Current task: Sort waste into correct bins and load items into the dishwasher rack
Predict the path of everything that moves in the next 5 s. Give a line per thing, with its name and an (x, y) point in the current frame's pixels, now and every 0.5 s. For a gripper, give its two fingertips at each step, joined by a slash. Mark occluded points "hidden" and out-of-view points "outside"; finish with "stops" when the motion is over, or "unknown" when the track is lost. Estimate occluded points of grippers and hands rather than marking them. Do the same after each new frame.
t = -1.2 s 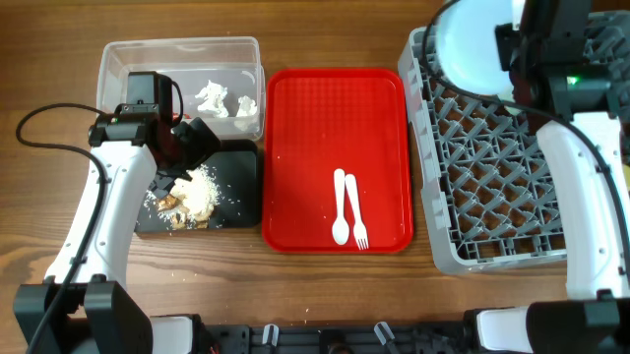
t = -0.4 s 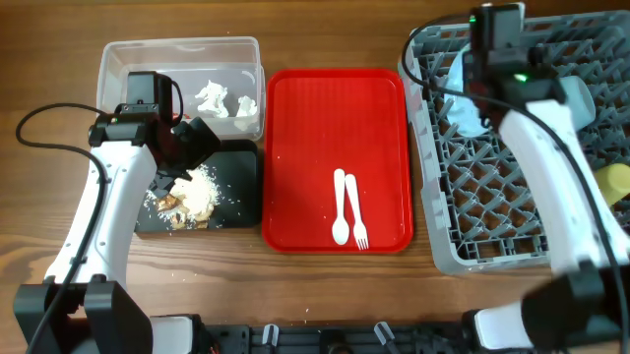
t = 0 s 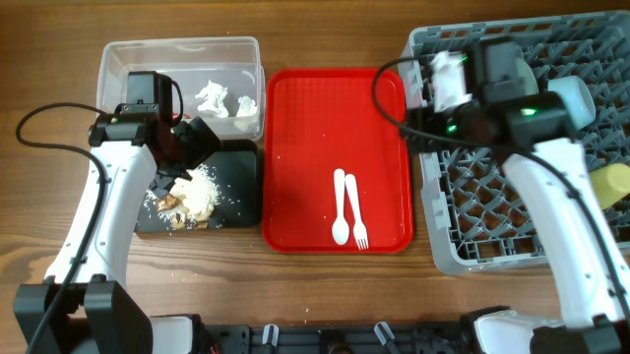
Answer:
white plastic fork: (356, 211) (362, 211) (368, 211) (383, 205) (455, 164) hidden hidden hidden hidden hidden hidden
white plastic spoon: (340, 207) (339, 207) (338, 207) (336, 207) (336, 207) (336, 207) (336, 207) (340, 202) (382, 166) (450, 162) (442, 165)
robot's left gripper: (175, 180)/(213, 148) (175, 180)/(213, 148) (175, 180)/(213, 148) (175, 180)/(213, 148) (175, 180)/(213, 148) (175, 180)/(213, 148) (175, 180)/(213, 148) (175, 180)/(213, 148) (175, 180)/(213, 148) (184, 177)/(224, 147) (210, 159)/(255, 140)
robot's right gripper: (398, 140)/(433, 135) (354, 202)/(381, 199) (368, 209)/(376, 209) (382, 196)/(385, 196) (454, 173)/(458, 173) (433, 145)/(456, 143) (340, 193)/(363, 189) (338, 210)/(344, 210) (396, 144)/(399, 144) (448, 163)/(453, 162) (429, 123)/(472, 118)

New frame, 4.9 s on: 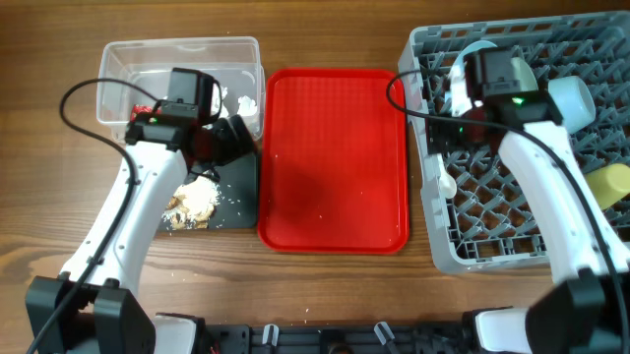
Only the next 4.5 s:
robot's left gripper: (205, 164)/(249, 142) (207, 190)/(256, 180) (190, 203)/(241, 197) (190, 203)/(240, 197) (190, 203)/(240, 198) (190, 203)/(240, 198) (190, 203)/(240, 198) (175, 200)/(225, 192) (172, 182)/(222, 185) (175, 188)/(223, 188)
robot's right gripper: (430, 133)/(472, 128) (421, 143)/(465, 143) (436, 194)/(491, 187) (434, 193)/(488, 186) (441, 182)/(499, 164) (433, 181)/(485, 173) stops

